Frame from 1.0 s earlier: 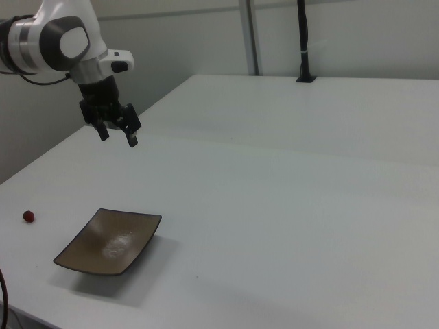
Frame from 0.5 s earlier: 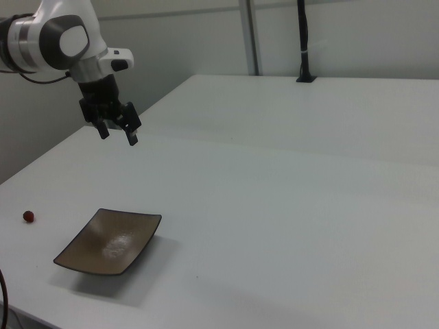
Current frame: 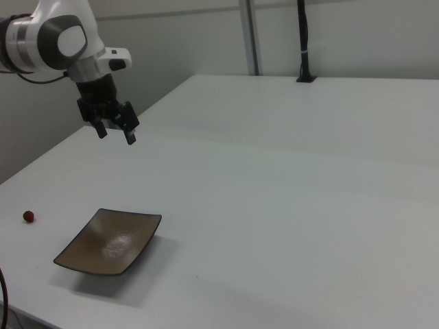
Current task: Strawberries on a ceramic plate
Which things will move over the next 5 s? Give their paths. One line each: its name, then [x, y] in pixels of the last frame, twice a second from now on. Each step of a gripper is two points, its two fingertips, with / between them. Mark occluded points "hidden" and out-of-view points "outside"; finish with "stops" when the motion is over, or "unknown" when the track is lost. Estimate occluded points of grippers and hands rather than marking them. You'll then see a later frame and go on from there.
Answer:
small red strawberry: [28, 217] [28, 217] [28, 217] [28, 217] [28, 217] [28, 217] [28, 217] [29, 216] [31, 212] [33, 189] [35, 161]
gripper: [132, 143]/[105, 137] [99, 135]/[72, 131] [50, 155]/[22, 153] [32, 176]/[4, 174] [30, 195]/[2, 194] [40, 207]/[13, 208] [43, 214]/[16, 217] [41, 216]/[21, 219] [37, 216]/[28, 217] [32, 191]/[23, 192] [34, 160]/[25, 160]

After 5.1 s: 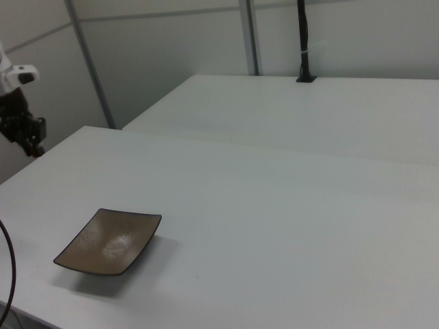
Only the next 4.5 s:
small red strawberry: [35, 153] [67, 177] [98, 200] [107, 224] [112, 241] [112, 246] [113, 246] stops
gripper: [42, 154]/[33, 154] [93, 162]/[84, 161] [107, 204]/[97, 203] [116, 229]/[107, 228] [119, 244]/[110, 242] [127, 237]/[101, 234] [128, 188]/[103, 184] [138, 151]/[113, 146] [152, 144]/[125, 140] [154, 139]/[126, 136]

